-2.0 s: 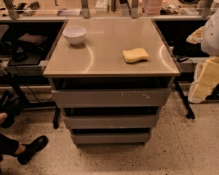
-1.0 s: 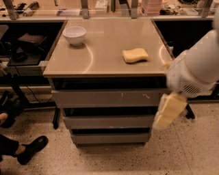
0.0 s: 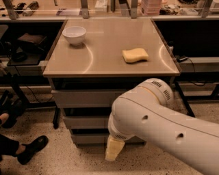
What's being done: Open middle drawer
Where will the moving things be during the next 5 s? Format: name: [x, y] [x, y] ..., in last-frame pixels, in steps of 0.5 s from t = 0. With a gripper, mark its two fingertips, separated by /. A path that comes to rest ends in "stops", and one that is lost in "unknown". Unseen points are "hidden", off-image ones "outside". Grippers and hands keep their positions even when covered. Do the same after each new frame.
robot gripper: [119, 102]/[109, 160] [118, 104]/[108, 158] [116, 102]/[106, 152] [119, 101]/[108, 150] [119, 106]/[107, 152] [121, 113]/[108, 156] [127, 115]/[113, 152] [133, 114]/[118, 148] [132, 115]/[117, 148] [127, 114]/[114, 147] [123, 112]/[113, 144]

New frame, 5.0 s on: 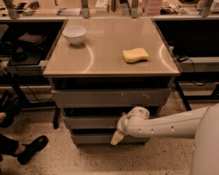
gray drawer: [111, 119] [111, 119] [111, 119] [111, 119] [111, 119] [111, 121] [111, 124] [111, 124] [111, 126] [110, 128] [110, 128]
robot gripper: [123, 112]/[113, 144] [120, 110]/[111, 138] [119, 110]/[110, 136] [117, 115]/[112, 130] [116, 118]/[113, 126] [117, 120]/[114, 127] [119, 121]/[114, 131] [119, 122]/[115, 132] [120, 127]/[117, 135] [119, 130]/[116, 138] [119, 131]/[117, 139]

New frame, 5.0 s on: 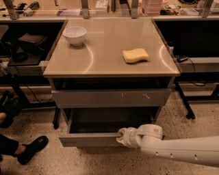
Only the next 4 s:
robot gripper: [119, 131]/[117, 139] [119, 133]/[117, 142] [120, 133]/[117, 142] [120, 136]/[118, 144] [121, 138]/[119, 146] [121, 138]/[120, 146] [121, 138]/[120, 146] [125, 132]/[119, 154] [129, 126]/[118, 163]

